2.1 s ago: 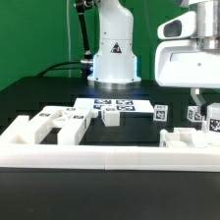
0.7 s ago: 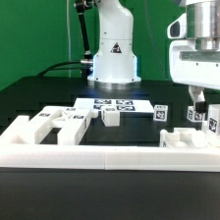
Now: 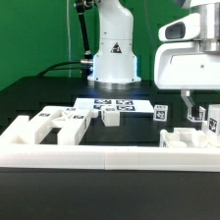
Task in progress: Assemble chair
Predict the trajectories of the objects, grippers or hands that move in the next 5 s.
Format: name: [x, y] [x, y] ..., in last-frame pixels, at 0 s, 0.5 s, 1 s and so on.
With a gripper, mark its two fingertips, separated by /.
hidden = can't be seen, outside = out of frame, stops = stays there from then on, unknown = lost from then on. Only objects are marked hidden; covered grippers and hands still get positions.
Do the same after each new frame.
gripper: [200, 116]/outside [202, 118]/outside [202, 118]/outside [212, 118]/outside [210, 117]/outside [212, 116]/outside [214, 116]/outside [205, 114]/outside [204, 117]/outside stops

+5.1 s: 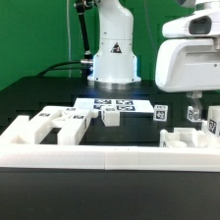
gripper: [204, 118]/outside [212, 117]/outside [212, 117]/outside [212, 116]/outside [216, 115]/outside [210, 113]/outside [206, 114]/outside [203, 116]/outside [203, 116]/outside [214, 116]/outside [213, 115]/outside

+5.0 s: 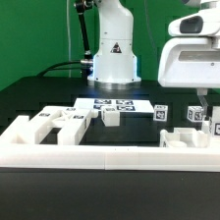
white chair leg: [217, 128] [216, 128] [216, 128] [216, 128] [216, 128] [216, 128] [216, 128] [216, 128] [214, 128] [207, 128] [204, 128]
white chair seat: [193, 141] [193, 141] [193, 141] [193, 141] [193, 141] [193, 141] [193, 141] [193, 141] [190, 140] [185, 140] [183, 140]
gripper: [213, 115]/outside [213, 115]/outside [215, 114]/outside [208, 113]/outside [206, 115]/outside [204, 116]/outside [204, 117]/outside [214, 117]/outside [210, 116]/outside [199, 115]/[218, 117] [189, 102]/outside

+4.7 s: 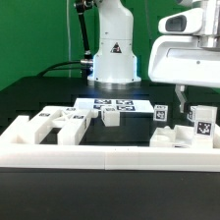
gripper: [193, 114]/outside [187, 92]/outside [187, 96]/outside [144, 89]/[181, 90] [134, 89]/[171, 90] [98, 101]/[132, 102] [96, 104]/[130, 104] [101, 108]/[133, 107] [105, 109]/[137, 106] [101, 109]/[132, 107] [92, 111]/[123, 108]

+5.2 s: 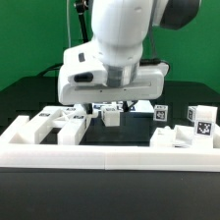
white chair leg: [110, 115] [110, 115] [110, 115] [110, 115] [111, 115] [112, 101] [114, 93] [116, 85] [117, 91] [124, 93] [139, 94]
gripper: [92, 112]/[122, 109] [94, 110]/[124, 108] [99, 115]/[129, 113] [97, 119]/[126, 117] [105, 118]/[119, 117] [107, 103]/[121, 102] [105, 95]/[120, 94] [109, 81]/[126, 80] [104, 84]/[120, 84] [126, 77]/[143, 78] [130, 77]/[148, 78]

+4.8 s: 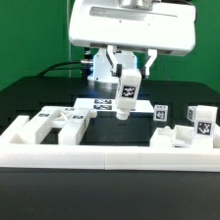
white chair leg: [204, 128] [204, 128] [204, 128] [204, 128] [204, 128] [204, 128] [205, 128] [206, 128] [209, 128] stops
white chair seat: [183, 140] [183, 140] [183, 140] [183, 140] [183, 140] [183, 140] [184, 140] [185, 140] [187, 141] stops
white chair leg: [128, 93] [156, 95] [160, 100] [164, 104] [164, 106] [166, 111] [168, 116] [168, 120] [170, 122] stops
gripper: [121, 75]/[139, 77] [150, 78]/[168, 79] [153, 82]/[170, 82] [156, 86]/[174, 87] [158, 87]/[176, 88] [160, 94]/[178, 95] [162, 98]/[179, 99] [162, 103]/[179, 103] [163, 105]/[180, 106] [157, 107]/[186, 109] [151, 98]/[189, 100]

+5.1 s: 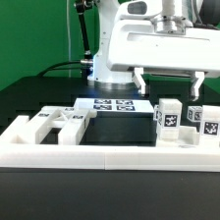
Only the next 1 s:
gripper: [149, 95]/[188, 98] [145, 93]/[184, 96] [154, 103]/[193, 101]

